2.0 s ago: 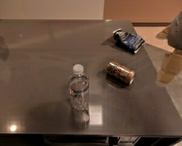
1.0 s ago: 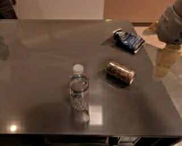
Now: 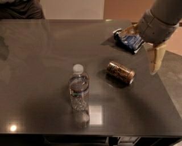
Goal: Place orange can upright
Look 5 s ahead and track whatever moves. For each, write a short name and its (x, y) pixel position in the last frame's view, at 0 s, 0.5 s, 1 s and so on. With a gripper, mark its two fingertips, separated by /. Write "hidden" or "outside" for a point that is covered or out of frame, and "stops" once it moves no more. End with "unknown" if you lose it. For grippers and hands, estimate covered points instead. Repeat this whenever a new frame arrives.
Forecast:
robot gripper: (119, 35)/(152, 74) (114, 40)/(153, 72) (112, 43)/(153, 70) (111, 44)/(154, 69) (111, 46)/(156, 67) (109, 53)/(155, 65) (106, 60)/(151, 66) (108, 68)/(149, 68) (109, 74)/(148, 68) (110, 78)/(146, 67) (111, 81)/(144, 67)

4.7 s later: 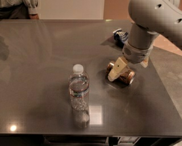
orange soda can: (121, 73) (121, 73) (121, 73) (121, 72) (120, 70) (119, 67) (117, 64) (114, 61) (114, 59) (116, 57) (118, 55)
robot gripper: (110, 80)/(145, 67) (111, 82)/(143, 67) (112, 84)/(140, 67) (116, 82)/(134, 70) (117, 78)/(129, 70) (116, 74)/(129, 68) (112, 70)/(127, 67) (107, 67)/(125, 66) (105, 63)/(124, 66) (106, 59)/(125, 65) (107, 55)/(125, 65)

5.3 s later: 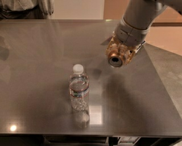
orange soda can: (119, 54) (122, 54) (125, 54) (122, 54) (119, 55) (119, 55) (120, 55) (121, 55) (123, 55) (124, 56) (125, 56)
robot gripper: (107, 54)/(126, 64) (110, 52)/(127, 65) (112, 49)/(128, 66) (111, 48)/(125, 66) (109, 49)/(120, 68) (109, 48)/(120, 68) (111, 47)/(118, 68) (114, 46)/(117, 67) (118, 45)/(117, 66) (122, 45)/(117, 65) (125, 46)/(118, 65)

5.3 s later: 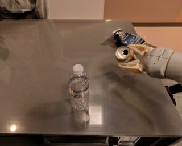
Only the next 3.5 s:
orange soda can: (126, 56) (127, 56) (127, 56) (124, 56) (122, 58) (122, 60) (122, 61) (122, 62)
robot gripper: (127, 46)/(119, 64) (129, 46)/(119, 64) (129, 46)/(119, 61) (126, 47)/(116, 58) (125, 50)/(114, 57) (124, 52)/(114, 59) (124, 53)/(114, 59) (124, 53)/(114, 60)

